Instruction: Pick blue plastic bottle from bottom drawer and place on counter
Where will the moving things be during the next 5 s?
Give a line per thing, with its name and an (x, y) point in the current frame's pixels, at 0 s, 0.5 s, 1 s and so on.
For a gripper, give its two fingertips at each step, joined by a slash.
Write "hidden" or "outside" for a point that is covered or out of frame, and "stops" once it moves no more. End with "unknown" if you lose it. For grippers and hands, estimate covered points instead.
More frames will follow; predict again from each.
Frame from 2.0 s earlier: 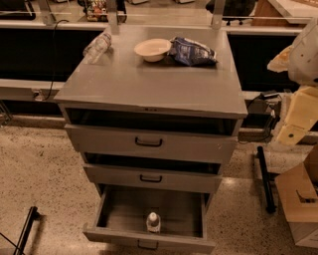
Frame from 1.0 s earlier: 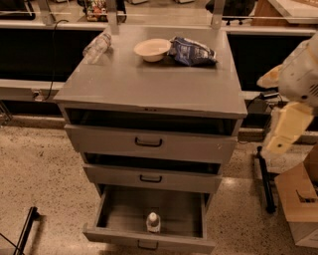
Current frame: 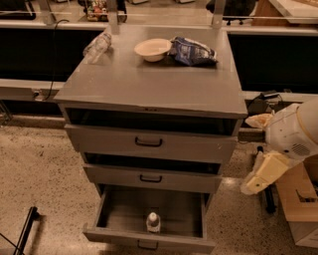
robot gripper: (246, 121)/(244, 191) (221, 131)/(216, 200) (208, 140)/(200, 207) (200, 149)/(189, 213) (193, 157)/(177, 219) (179, 159)/(166, 220) (164, 162)/(154, 221) (162, 173)/(153, 229) (160, 184)/(152, 237) (159, 186)/(150, 236) (162, 191)/(151, 236)

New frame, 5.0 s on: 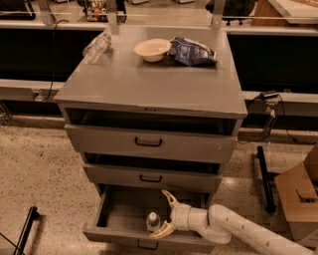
plastic bottle with blue and white label: (154, 223) (154, 223) (154, 223) (154, 223) (154, 223) (151, 223) (144, 223) (133, 223) (131, 221) stops
robot gripper: (162, 191)/(151, 236) (164, 195)/(152, 239) (162, 201)/(149, 242) (159, 203)/(148, 239) (153, 210)/(147, 229) (149, 211)/(144, 228) (141, 212)/(137, 227) (130, 211)/(127, 228) (126, 209)/(124, 226) (126, 208)/(124, 225) (126, 204)/(125, 222)

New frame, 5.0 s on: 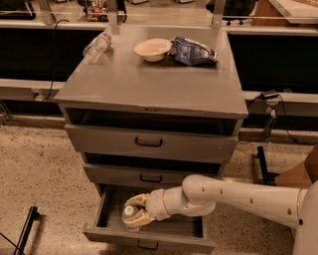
plastic bottle with blue and white label: (132, 219) (135, 208) (135, 195) (133, 178) (131, 162) (134, 138) (139, 114) (143, 93) (154, 75) (161, 67) (166, 64)
robot gripper: (126, 204)/(125, 222) (129, 192)/(129, 209) (129, 176)/(129, 195) (126, 159)/(127, 178) (123, 142)/(124, 161) (124, 115)/(126, 136) (130, 88)/(127, 109) (132, 65)/(128, 85) (144, 48)/(139, 65) (152, 41)/(146, 53) (158, 39)/(152, 49)

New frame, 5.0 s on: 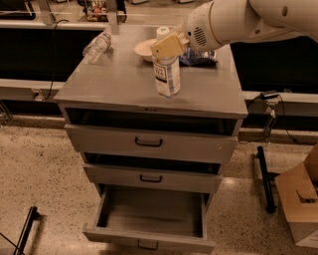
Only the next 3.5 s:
plastic bottle with blue and white label: (166, 64) (166, 63) (165, 59) (164, 65) (164, 67) (163, 67) (160, 66) (153, 68)
robot gripper: (158, 39)/(152, 49) (157, 38)/(150, 47) (156, 32)/(150, 40) (156, 36)/(150, 45) (157, 38)/(151, 47) (156, 38)/(150, 47) (155, 38)/(149, 48) (157, 37)/(137, 52)

